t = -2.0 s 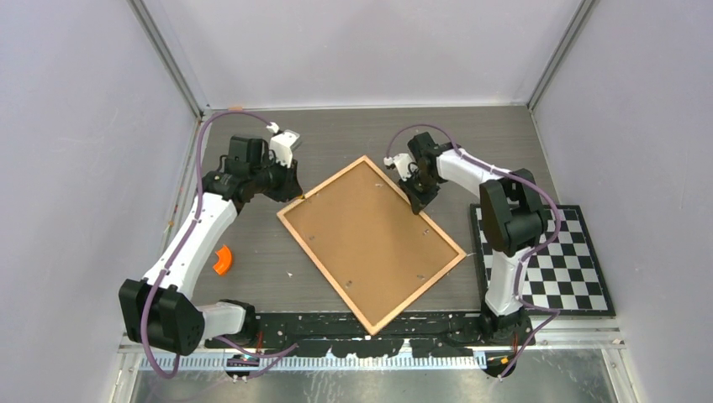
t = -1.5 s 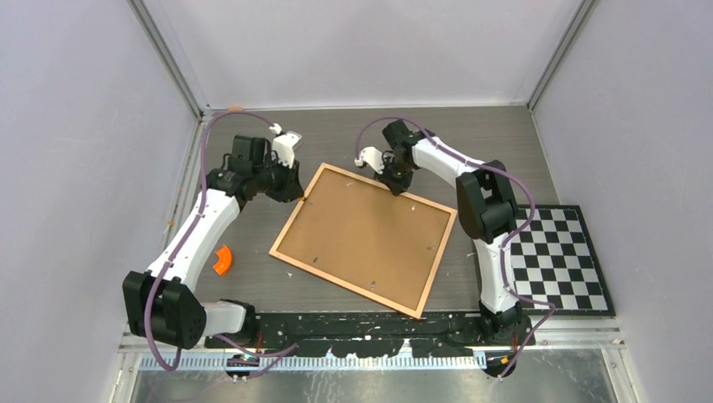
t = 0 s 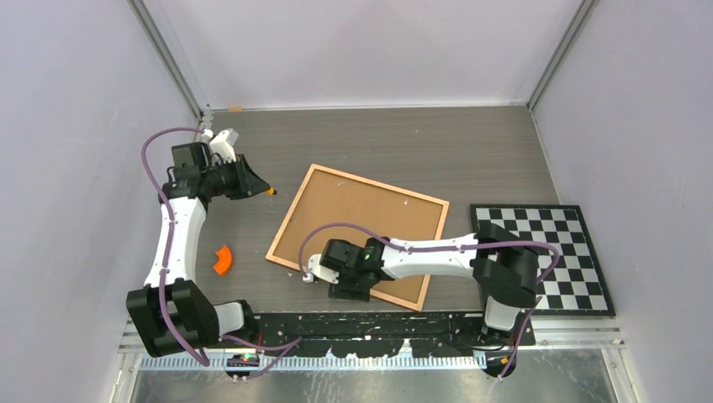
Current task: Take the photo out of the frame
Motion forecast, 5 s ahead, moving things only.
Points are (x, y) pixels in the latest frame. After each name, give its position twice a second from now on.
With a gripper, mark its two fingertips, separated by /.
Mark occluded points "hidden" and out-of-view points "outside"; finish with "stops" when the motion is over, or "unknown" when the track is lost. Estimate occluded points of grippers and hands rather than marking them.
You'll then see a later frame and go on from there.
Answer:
wooden picture frame: (361, 232) (367, 224) (370, 217) stops
brown backing board: (361, 232) (367, 224) (370, 217) stops
orange-handled screwdriver: (270, 191) (270, 193) (285, 206) (291, 216) (294, 215) (298, 213) (300, 213) (302, 213) (303, 213) (311, 215) (318, 217)
robot's left gripper: (265, 186)/(268, 186) (264, 188)/(268, 188) (280, 198)/(284, 200) (291, 209)/(294, 212) (294, 208)/(297, 211) (295, 204)/(299, 207) (298, 201)/(301, 204) (303, 202)/(306, 205) (306, 206)/(310, 209) (308, 205)/(311, 207) (315, 208)/(318, 211)
robot's right gripper: (358, 293)/(360, 271) (376, 282)/(375, 269) (386, 277)/(386, 265) (386, 273)/(386, 271) (386, 272)/(386, 272) (386, 272)/(386, 272) (386, 272)/(386, 272) (386, 272)/(386, 272) (386, 272)/(386, 272) (386, 278)/(385, 268) (369, 238)/(377, 216)

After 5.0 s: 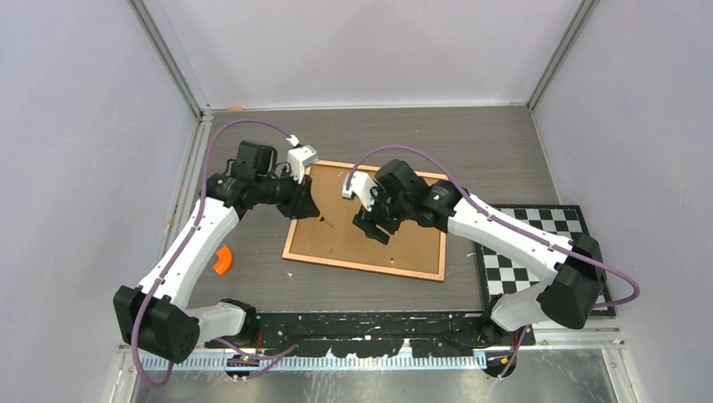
wooden picture frame: (370, 217) (370, 217) (370, 217) (370, 217) (370, 217) (370, 217) (370, 217) (370, 217) (370, 217) (368, 213) (350, 201)
brown backing board: (370, 217) (370, 217) (370, 217) (370, 217) (370, 217) (370, 217) (370, 217) (370, 217) (370, 217) (368, 213) (350, 200)
orange-handled screwdriver: (319, 217) (325, 230) (328, 235) (364, 205) (417, 171) (439, 174) (461, 176) (469, 180) stops
robot's left gripper: (316, 209)/(319, 212) (323, 221)/(325, 224) (327, 227)/(328, 229) (306, 206)/(322, 220) (302, 208)/(318, 232) (325, 229)/(331, 260) (344, 234)/(346, 268) (357, 244)/(356, 275) (362, 258)/(360, 281) (364, 262)/(364, 265) (359, 243)/(360, 246)
robot's right gripper: (367, 236)/(376, 214) (340, 252)/(346, 238) (336, 247)/(336, 246) (362, 218)/(362, 218) (457, 185)/(457, 185) (471, 193)/(474, 193) (468, 195)/(477, 193) (473, 165)/(492, 162) (467, 148)/(498, 149) (447, 189)/(471, 195) (437, 210)/(452, 224)

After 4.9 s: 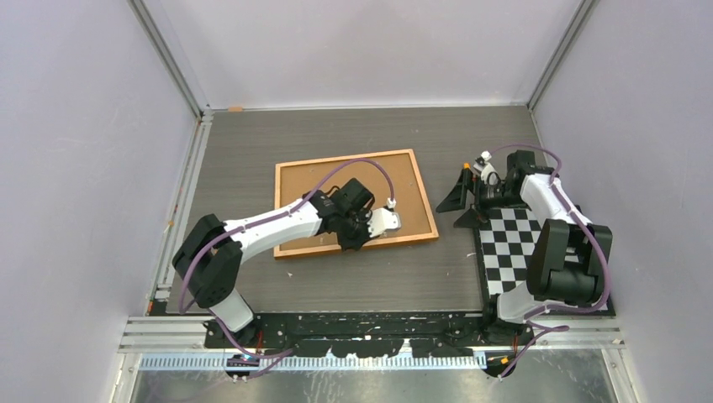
wooden picture frame: (350, 200) (351, 201) (352, 202) (352, 203) (351, 200) (355, 199) (358, 198) (365, 198) (364, 198) (363, 198) (362, 193)
brown backing board: (350, 200) (351, 201) (352, 201) (352, 201) (351, 199) (355, 198) (358, 197) (365, 196) (364, 196) (363, 196) (362, 188)
robot's left gripper: (359, 244)/(359, 247) (363, 238)/(363, 240) (365, 235)/(365, 237) (367, 234)/(367, 236) (360, 222)/(364, 236) (331, 207)/(335, 246) (352, 206)/(346, 238) (354, 207)/(349, 232) (349, 212)/(348, 219) (349, 210)/(349, 218) (346, 197)/(347, 205)
robot's right gripper: (438, 210)/(453, 224) (445, 218)/(463, 205) (430, 255)/(434, 219) (413, 240)/(413, 207) (415, 228)/(415, 219) (415, 228)/(415, 219) (417, 230)/(417, 221) (422, 230)/(423, 221) (421, 232)/(422, 222) (417, 234)/(429, 198) (432, 201)/(461, 168)

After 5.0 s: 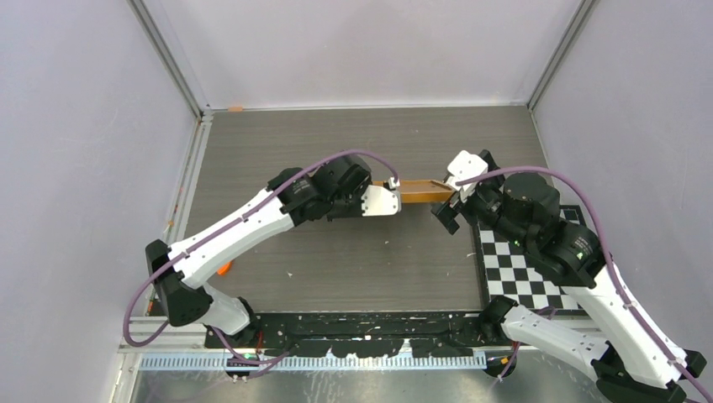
wooden picture frame: (362, 193) (359, 169) (336, 151) (325, 150) (330, 182) (335, 214) (338, 225) (340, 225) (338, 209) stops
brown backing board: (362, 188) hidden hidden hidden hidden (335, 218) (337, 225) stops
photo of plant and window: hidden (358, 173) (336, 154) (326, 153) (330, 183) (345, 233) (361, 250) (372, 259) stops
robot's left gripper: (346, 197)/(347, 205) (346, 172)/(350, 179) (326, 137)/(331, 141) (320, 130)/(324, 132) (309, 139)/(311, 136) (295, 183)/(297, 178) (294, 206)/(297, 201) (295, 213)/(298, 207) (289, 199)/(293, 194) (276, 217)/(296, 210) (302, 235)/(308, 269)
robot's right gripper: (432, 202)/(461, 168) (444, 192)/(478, 165) (445, 199)/(478, 171) (440, 200)/(472, 173) (435, 203)/(465, 175) (437, 205)/(468, 181) (434, 229)/(460, 213) (426, 226)/(450, 221) (426, 194)/(451, 194) (433, 207)/(458, 205) (450, 242)/(470, 232)

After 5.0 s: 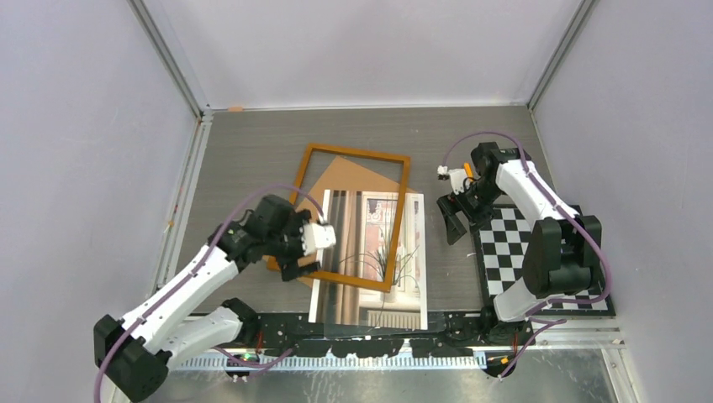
wooden picture frame: (340, 215) (340, 214) (343, 212) (349, 192) (344, 182) (344, 181) (347, 182) (355, 182) (360, 183) stops
brown backing board: (334, 228) (334, 228) (336, 225) (344, 208) (341, 197) (341, 197) (345, 197) (361, 198) (369, 198) stops
photo of plant and window: (370, 257) (370, 257) (375, 253) (384, 229) (380, 216) (380, 216) (378, 214) (372, 208) stops
robot's left gripper: (302, 236)/(308, 271) (307, 258)/(300, 292) (321, 255)/(315, 285) (329, 240)/(330, 265) (317, 217)/(330, 243) (261, 205)/(286, 202) (281, 216)/(298, 208) (307, 224)/(322, 219) (293, 205)/(315, 217) (344, 229)/(350, 255) (347, 244)/(347, 248)
robot's right gripper: (450, 242)/(470, 232) (446, 251)/(463, 245) (432, 252)/(446, 249) (422, 227)/(434, 226) (415, 204)/(431, 204) (426, 223)/(448, 225) (416, 229)/(435, 238) (405, 227)/(420, 239) (412, 223)/(430, 231) (416, 219)/(434, 225) (426, 206)/(443, 212)

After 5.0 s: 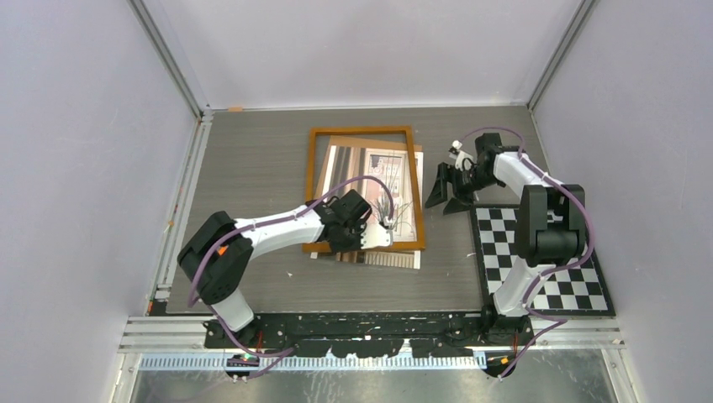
robot's left gripper: (346, 245)/(346, 248) (335, 244)/(335, 253) (336, 228)/(339, 247) stops
robot's right gripper: (427, 206)/(443, 212) (430, 187)/(438, 191) (423, 193)/(429, 196) (421, 196)/(423, 196) (421, 196)/(423, 196) (423, 196)/(424, 196) (420, 196)/(422, 197) (415, 195)/(421, 196) (420, 198)/(422, 199) stops

